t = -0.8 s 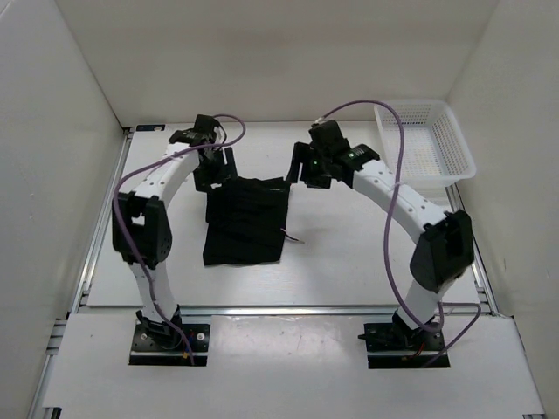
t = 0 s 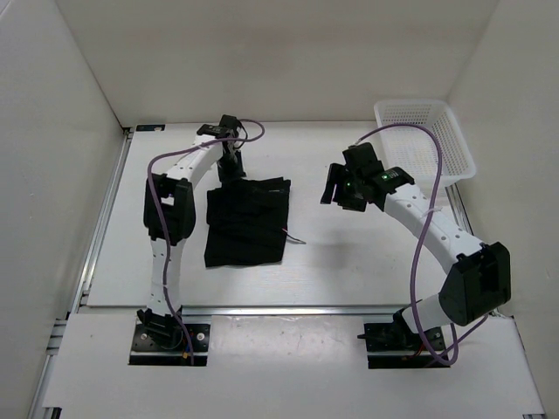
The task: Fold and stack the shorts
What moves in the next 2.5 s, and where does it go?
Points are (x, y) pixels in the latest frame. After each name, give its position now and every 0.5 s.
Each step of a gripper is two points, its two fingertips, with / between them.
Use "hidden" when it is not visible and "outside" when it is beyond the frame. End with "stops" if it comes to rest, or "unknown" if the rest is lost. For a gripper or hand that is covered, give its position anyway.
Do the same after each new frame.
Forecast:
black folded shorts: (247, 222) (232, 222) (224, 224) (221, 226) stops
robot's left gripper: (239, 190)/(239, 190) (215, 189)/(215, 189) (184, 218)/(207, 206) (175, 235)/(197, 223) (168, 219)/(192, 204) (161, 198)/(188, 184)
robot's right gripper: (322, 201)/(343, 205) (327, 202)/(348, 207) (332, 210)/(356, 215) (317, 220)/(343, 223) (324, 211)/(352, 215) (361, 199)/(395, 206)

